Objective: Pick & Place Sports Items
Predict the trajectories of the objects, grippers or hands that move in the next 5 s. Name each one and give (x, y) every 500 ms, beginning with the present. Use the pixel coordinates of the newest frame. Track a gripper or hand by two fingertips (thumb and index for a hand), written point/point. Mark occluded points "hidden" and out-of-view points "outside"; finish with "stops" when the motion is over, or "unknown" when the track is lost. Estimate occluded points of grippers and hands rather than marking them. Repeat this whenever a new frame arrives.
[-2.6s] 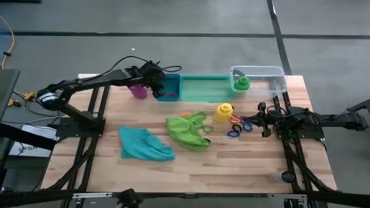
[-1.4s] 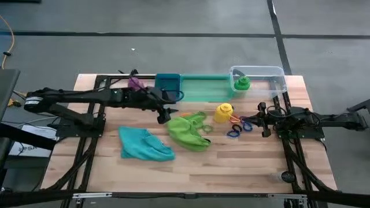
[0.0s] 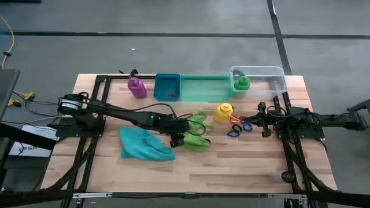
green cloth: (188, 132) (188, 132) (188, 132) (188, 132) (189, 132) (190, 132) (191, 131) (193, 122) (198, 101) (202, 86) (210, 81)
left gripper: (181, 137)/(184, 124) (180, 137)/(182, 124) (177, 136)/(180, 124) (177, 133)/(179, 125) (178, 131)/(179, 127) (178, 130)/(179, 127) (180, 127)/(181, 124) (187, 115)/(188, 112) (196, 91)/(196, 89) (204, 75)/(204, 73) (212, 71)/(212, 69)

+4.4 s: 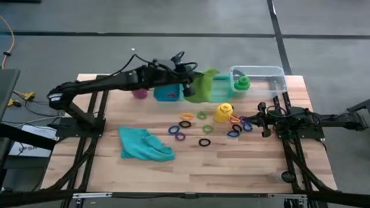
green cloth: (201, 87) (209, 82) (204, 83) (204, 86) stops
left gripper: (202, 76)/(202, 73) (211, 72)/(210, 70) (205, 75)/(205, 72) (202, 82)/(202, 79) (204, 86)/(202, 81) (207, 88)/(202, 81) (207, 89)/(202, 81) (206, 91)/(200, 82) (205, 102)/(201, 92) (194, 117)/(191, 106) (190, 119)/(187, 109)
hand on the left: outside (175, 205)/(184, 199) (170, 203)/(178, 194) (178, 204)/(186, 195) (182, 205)/(187, 194) (186, 206)/(185, 192) outside outside outside outside outside
hand on the right: outside (173, 207)/(172, 196) (169, 205)/(167, 196) (178, 206)/(176, 197) (184, 206)/(182, 197) (189, 207)/(186, 196) outside outside outside outside outside

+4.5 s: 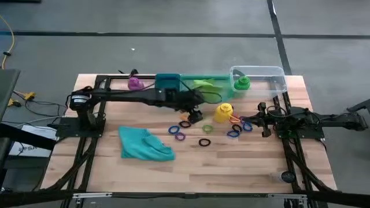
left gripper: (194, 117)/(191, 106) (190, 119)/(187, 109) (186, 120)/(184, 112) (186, 123)/(183, 114) (186, 124)/(183, 117) (185, 125)/(183, 120) (184, 124)/(183, 121) (183, 123)/(182, 121) (180, 119)/(180, 116) (176, 105)/(175, 103) (170, 90)/(169, 88)

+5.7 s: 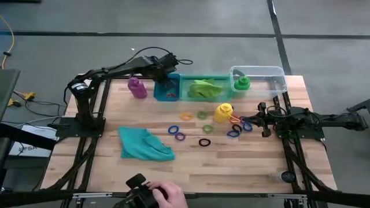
left gripper: (165, 84)/(164, 81) (166, 86)/(162, 80) (170, 92)/(165, 86) (172, 106)/(167, 100) (174, 122)/(168, 117) (175, 129)/(170, 124) (177, 130)/(170, 126) (177, 130)/(171, 126) (176, 130)/(170, 126) (175, 129)/(172, 127) (176, 131)/(174, 129)
hand on the right: (156, 191)/(149, 186) (159, 195)/(151, 190) (166, 207)/(160, 204) outside outside outside outside outside outside outside outside

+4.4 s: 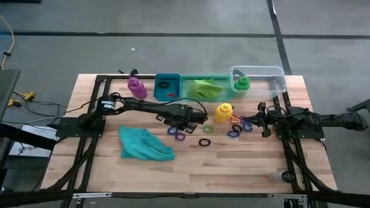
blue hair tie: (173, 131) (175, 132) (177, 134) (177, 125) (174, 113) (169, 99) (165, 85) stops
left gripper: (175, 129)/(172, 127) (176, 130)/(173, 129) (177, 132)/(175, 131) (178, 124)/(176, 123) (174, 112)/(172, 111) (170, 98)/(167, 97) (165, 84)/(163, 84) (169, 80)/(163, 80) (183, 77)/(179, 72) (193, 85)/(190, 79) (199, 98)/(197, 91)
hand on the right: outside outside outside outside outside outside (165, 206)/(175, 199) (181, 207)/(186, 203) outside outside outside

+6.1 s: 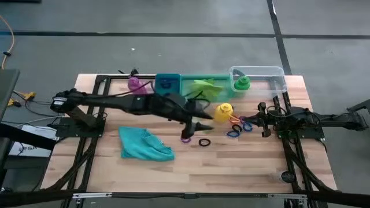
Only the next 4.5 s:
left gripper: (213, 128)/(213, 118) (188, 131)/(188, 120) (184, 136)/(183, 127) (184, 139)/(182, 131) (185, 139)/(182, 132) (186, 139)/(183, 134) (186, 139)/(183, 136) (185, 141)/(183, 138) (183, 140)/(183, 137) (182, 136)/(182, 133)

